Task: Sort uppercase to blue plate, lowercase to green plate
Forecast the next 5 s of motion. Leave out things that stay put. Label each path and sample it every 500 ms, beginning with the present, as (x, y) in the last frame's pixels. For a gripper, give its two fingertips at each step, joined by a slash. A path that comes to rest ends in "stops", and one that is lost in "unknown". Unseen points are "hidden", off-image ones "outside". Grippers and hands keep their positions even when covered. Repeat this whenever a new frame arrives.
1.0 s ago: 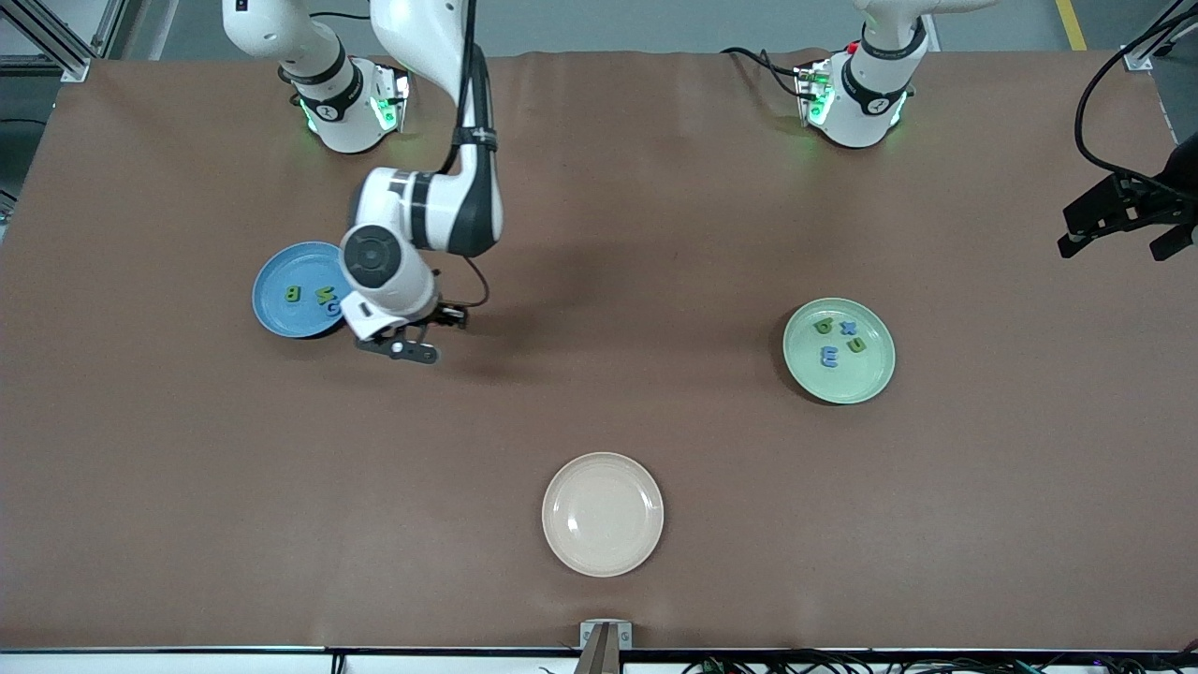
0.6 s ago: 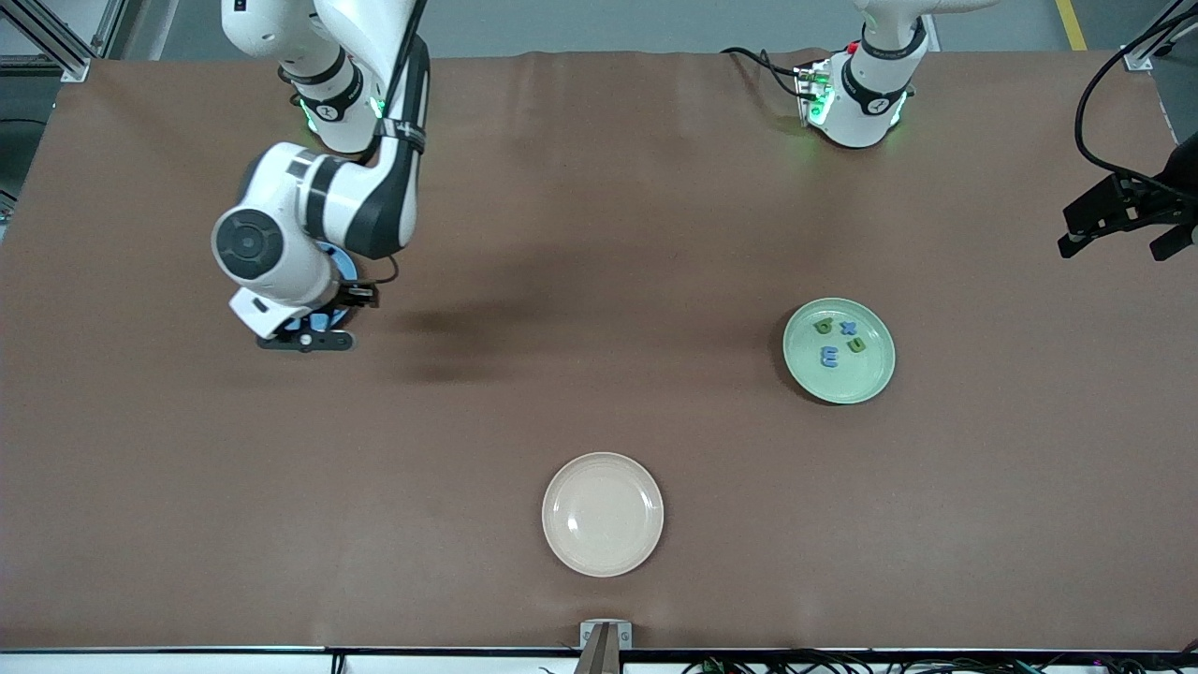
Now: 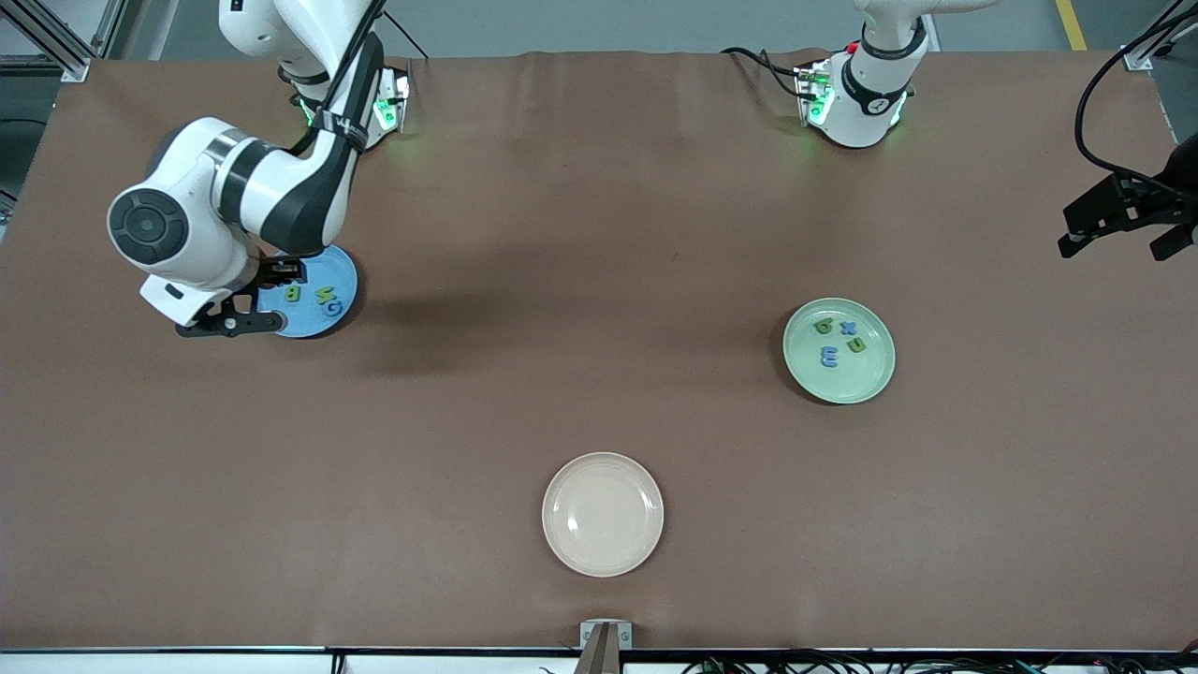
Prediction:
robot's right gripper: (258, 282)/(282, 281) (241, 275)/(264, 275) (282, 284)/(303, 283) (284, 285)/(309, 284) (269, 284)/(321, 283) (267, 284)/(319, 284) (267, 284)/(319, 284) (268, 282)/(319, 282) (234, 288)/(286, 290) (180, 301)/(236, 308) (173, 288)/(231, 297)

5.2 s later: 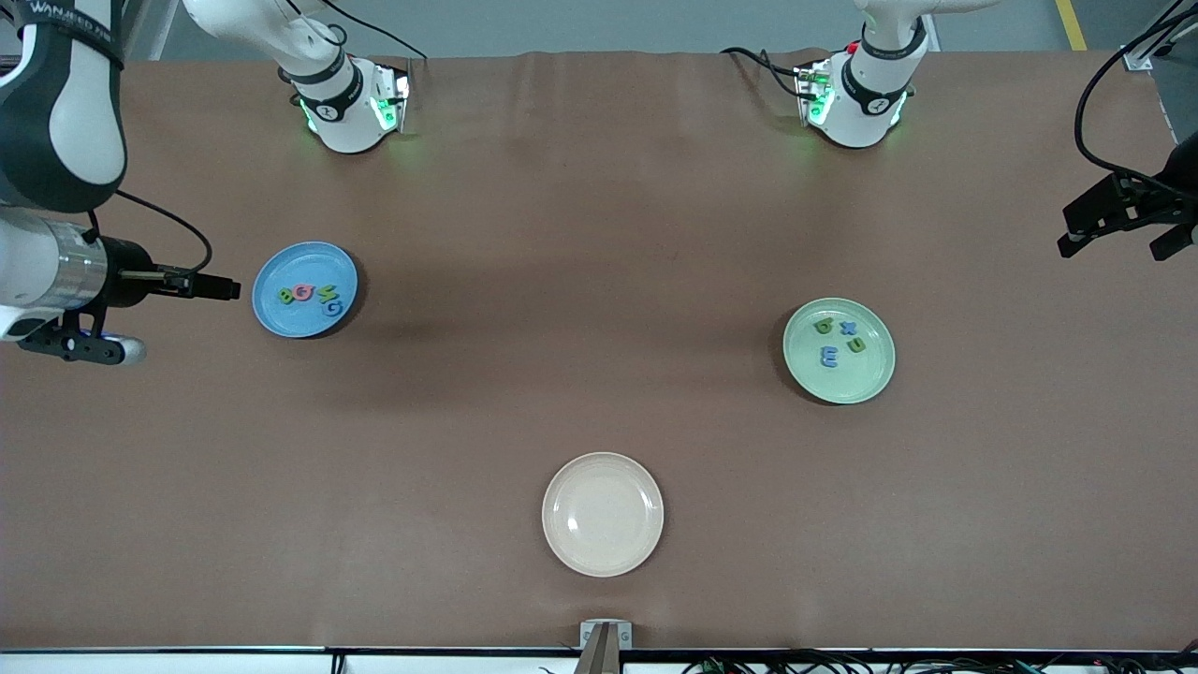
robot's right gripper: (177, 282)/(236, 291) (166, 277)/(228, 283) (145, 277)/(207, 284) (134, 278)/(196, 286) (134, 278)/(196, 286) (134, 278)/(196, 286) (120, 287)/(185, 296) (83, 285)/(153, 295) (97, 275)/(167, 284) (104, 277)/(175, 279) (80, 257)/(155, 255)

